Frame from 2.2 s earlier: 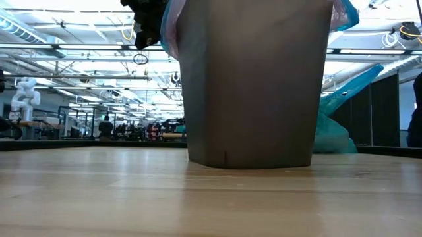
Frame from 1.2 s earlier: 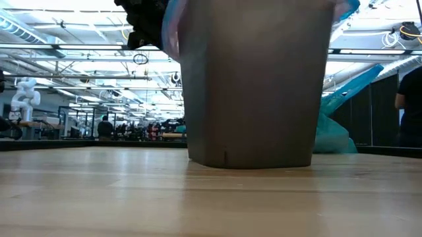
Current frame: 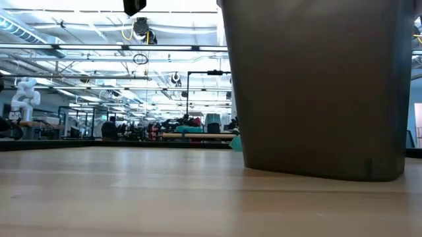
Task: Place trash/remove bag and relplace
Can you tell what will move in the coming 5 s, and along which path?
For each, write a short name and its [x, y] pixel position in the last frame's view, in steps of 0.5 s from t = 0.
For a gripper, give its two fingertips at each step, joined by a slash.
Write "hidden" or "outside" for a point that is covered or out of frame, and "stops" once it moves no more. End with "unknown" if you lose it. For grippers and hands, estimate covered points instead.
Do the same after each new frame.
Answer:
robot's left gripper: outside outside outside outside [206, 2]/[206, 2] outside outside [211, 24]/[211, 24] outside [209, 5]/[209, 5] [199, 40]/[199, 40]
robot's right gripper: outside outside outside [244, 13]/[244, 13] [239, 30]/[239, 30] [236, 27]/[236, 27] [233, 24]/[233, 24] [231, 22]/[231, 22] [228, 21]/[228, 21] [226, 21]/[226, 21] [225, 24]/[225, 24]

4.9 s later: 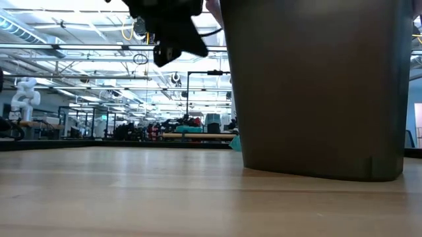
dark gray trash bin: [318, 74] [317, 74] [311, 74] [305, 75] [293, 76] [274, 77] [263, 78] [263, 78] [263, 78] [267, 78] [271, 78]
translucent pink trash bag with blue drawstring: [316, 6] [315, 6] [310, 8] [305, 10] [293, 14] [272, 18] [262, 20] [262, 20] [262, 21] [266, 23] [271, 25]
robot's left gripper: [206, 46]/[206, 46] outside outside [221, 37]/[221, 37] [196, 55]/[196, 55] [165, 26]/[165, 26] [160, 18]/[160, 18] [180, 23]/[180, 23] [191, 24]/[191, 24] [203, 61]/[203, 61] [207, 74]/[207, 74]
robot's right gripper: [225, 24]/[225, 24] [225, 25]/[225, 25] [224, 28]/[224, 28] [224, 34]/[224, 34] [216, 42]/[216, 42] [203, 45]/[203, 45] [213, 23]/[213, 23] [260, 8]/[260, 8] outside outside outside

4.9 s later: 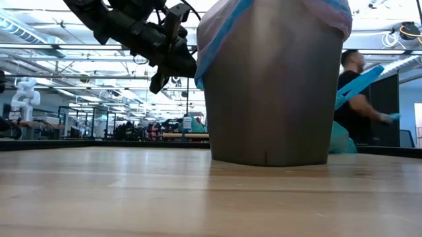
dark gray trash bin: [271, 78] [271, 78] [269, 79] [268, 79] [268, 79] [266, 79] [263, 80] [263, 80] [262, 80] [252, 79] [214, 77]
translucent pink trash bag with blue drawstring: [271, 25] [271, 25] [269, 28] [267, 30] [267, 30] [264, 33] [262, 36] [262, 36] [262, 35] [252, 33] [215, 27]
robot's left gripper: [207, 74]/[207, 74] [206, 74]/[206, 74] [205, 76]/[205, 76] [203, 78]/[203, 78] [203, 79]/[203, 79] [203, 79]/[203, 79] [187, 79]/[187, 79] [179, 71]/[179, 71] [167, 58]/[167, 58] [157, 48]/[157, 48] [154, 41]/[154, 41]
robot's right gripper: outside outside [287, 4]/[287, 4] [285, 19]/[285, 19] [336, 4]/[336, 4] [318, 59]/[318, 59] [314, 13]/[314, 13] outside [284, 40]/[284, 40] [262, 48]/[262, 48] [256, 27]/[256, 27]

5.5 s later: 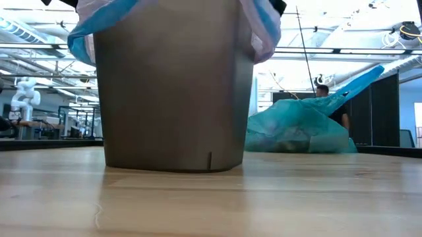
dark gray trash bin: [173, 76] [174, 76] [178, 76] [193, 76] [187, 76] [178, 76] [169, 76] [164, 76] [166, 76] [174, 76] [161, 79]
translucent pink trash bag with blue drawstring: [175, 21] [177, 21] [181, 20] [193, 19] [188, 15] [178, 13] [169, 12] [164, 12] [167, 11] [172, 10] [157, 7]
robot's left gripper: [148, 28]/[148, 28] [147, 27]/[147, 27] [120, 30]/[120, 30] [170, 41]/[170, 41] [162, 35]/[162, 35] [137, 19]/[137, 19] [127, 6]/[127, 6] outside [96, 21]/[96, 21] [130, 43]/[130, 43] outside
robot's right gripper: [212, 33]/[212, 33] [204, 26]/[204, 26] [249, 46]/[249, 46] [263, 37]/[263, 37] [243, 8]/[243, 8] [228, 38]/[228, 38] [218, 72]/[218, 72] [253, 48]/[253, 48] [255, 44]/[255, 44] [247, 25]/[247, 25] [224, 31]/[224, 31]

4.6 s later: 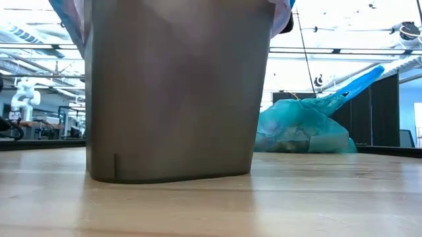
dark gray trash bin: [175, 76] [160, 79] [163, 79] [170, 79] [175, 79] [175, 79] [180, 78] [190, 76] [205, 77] stops
translucent pink trash bag with blue drawstring: [173, 10] [156, 7] [160, 7] [170, 8] [176, 8] [177, 8] [182, 11] [194, 18] [207, 28] stops
robot's left gripper: [125, 37]/[125, 37] outside outside [82, 32]/[82, 32] [144, 45]/[144, 45] [151, 30]/[151, 30] [137, 32]/[137, 32] [136, 34]/[136, 34] [135, 33]/[135, 33] [133, 35]/[133, 35] [134, 32]/[134, 32]
robot's right gripper: [244, 25]/[244, 25] [224, 30]/[224, 30] [211, 25]/[211, 25] [204, 64]/[204, 64] [252, 33]/[252, 33] outside [169, 1]/[169, 1] [193, 49]/[193, 49] [220, 53]/[220, 53] [281, 3]/[281, 3] [268, 7]/[268, 7]

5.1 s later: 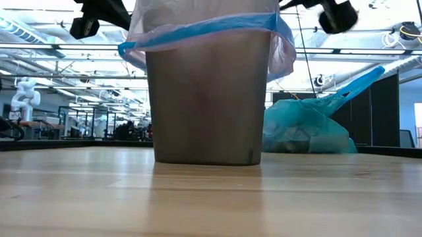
translucent pink trash bag with blue drawstring: [210, 30] [210, 33] [210, 36] [209, 37] [209, 37] [208, 37] [209, 37] [210, 38] [208, 41] stops
robot's left gripper: [135, 30]/[135, 30] [137, 37]/[137, 37] [133, 63]/[133, 63] [130, 88]/[130, 88] [141, 85]/[141, 85] [113, 28]/[113, 28] [119, 10]/[119, 10] [129, 57]/[129, 57] [130, 92]/[130, 92] [125, 110]/[125, 110] [124, 79]/[124, 79]
robot's right gripper: [267, 19]/[267, 19] [275, 31]/[275, 31] [277, 79]/[277, 79] [284, 96]/[284, 96] [275, 24]/[275, 24] [290, 16]/[290, 16] [285, 17]/[285, 17] [277, 48]/[277, 48] [281, 103]/[281, 103] outside outside

